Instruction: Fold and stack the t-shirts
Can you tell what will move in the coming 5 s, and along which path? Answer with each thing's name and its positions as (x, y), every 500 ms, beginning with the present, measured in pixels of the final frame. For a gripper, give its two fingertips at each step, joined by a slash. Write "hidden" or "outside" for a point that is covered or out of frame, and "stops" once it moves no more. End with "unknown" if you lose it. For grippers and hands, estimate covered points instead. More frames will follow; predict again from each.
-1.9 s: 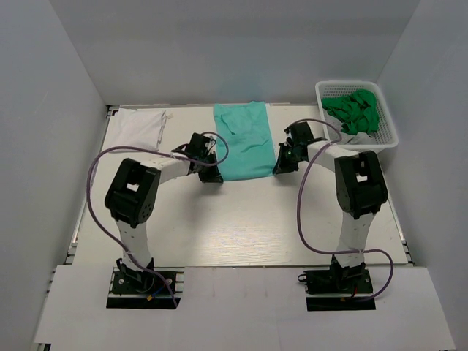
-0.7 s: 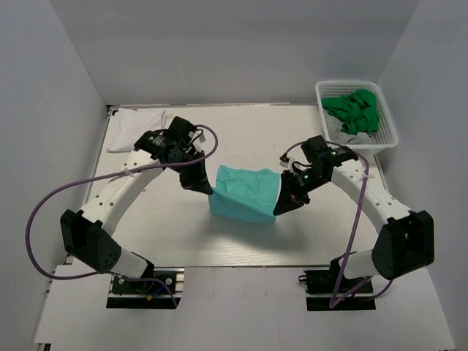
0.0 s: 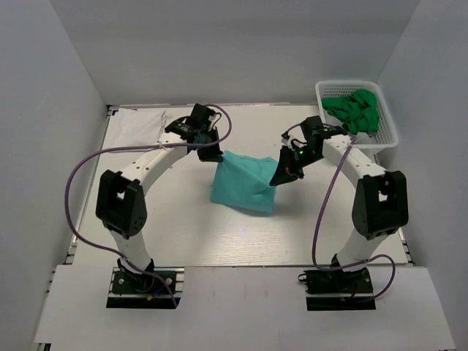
teal t-shirt: (244, 182) (249, 166) (251, 156) (250, 153) (246, 179) (249, 217) (249, 220) (249, 220) (249, 221) (249, 217) (249, 208)
robot's left gripper: (221, 160)/(221, 160) (229, 141)/(229, 141) (219, 138)/(238, 132) (236, 139)/(254, 133) (228, 173)/(246, 168) (205, 189)/(227, 185) (216, 194)/(231, 193) (224, 197)/(229, 197) (227, 201)/(227, 201) (227, 187)/(227, 187) (224, 181)/(224, 181)
robot's right gripper: (270, 184)/(270, 184) (273, 161)/(273, 161) (278, 132)/(294, 139) (255, 144)/(270, 150) (250, 174)/(265, 176) (256, 201)/(273, 200) (269, 202)/(289, 206) (271, 207)/(284, 211) (277, 211)/(278, 211) (276, 202)/(276, 202) (276, 198)/(276, 198)

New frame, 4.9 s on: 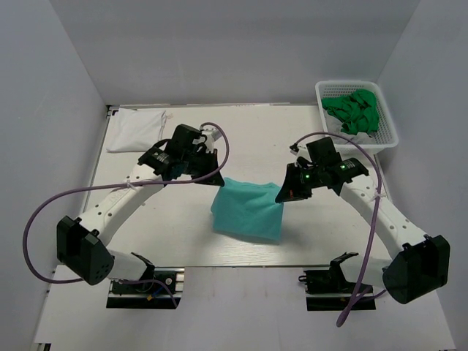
teal t-shirt: (249, 210) (249, 203) (247, 195) (246, 191) (246, 191) (247, 191) (249, 193) (253, 194) (241, 183) (216, 157) (184, 140)
robot's left gripper: (224, 183)/(224, 183) (227, 167)/(227, 167) (226, 163)/(226, 163) (212, 155)/(233, 152) (213, 172)/(233, 172) (214, 183)/(233, 182) (222, 187)/(233, 186) (232, 188)/(232, 188) (223, 172)/(223, 172) (200, 135)/(200, 135) (170, 130)/(170, 130)
robot's right gripper: (276, 199)/(276, 199) (281, 189)/(281, 189) (278, 181)/(278, 181) (269, 159)/(287, 166) (272, 168)/(290, 173) (273, 176)/(292, 181) (278, 178)/(297, 183) (289, 177)/(310, 183) (295, 174)/(317, 181) (298, 161)/(319, 169) (295, 156)/(314, 166)

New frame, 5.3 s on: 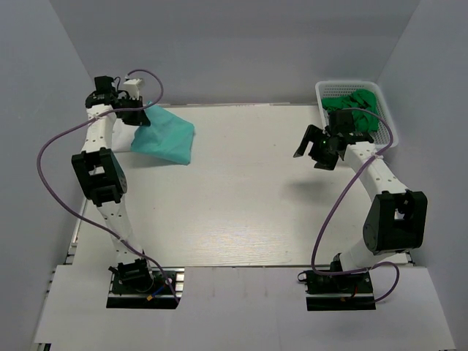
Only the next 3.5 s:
teal t-shirt: (163, 135) (147, 124) (137, 114) (133, 119) (132, 126) (129, 130) stops
robot's left gripper: (150, 123)/(150, 123) (130, 105)/(130, 105) (124, 102)/(124, 102) (120, 110)/(120, 110) (116, 114)/(121, 114) (98, 111)/(117, 107) (109, 112)/(126, 107) (145, 118)/(165, 113)
robot's right gripper: (295, 156)/(314, 166) (293, 156)/(313, 166) (292, 155)/(310, 166) (290, 148)/(308, 160) (288, 146)/(306, 158) (287, 142)/(304, 153) (285, 143)/(302, 153) (283, 152)/(302, 159)

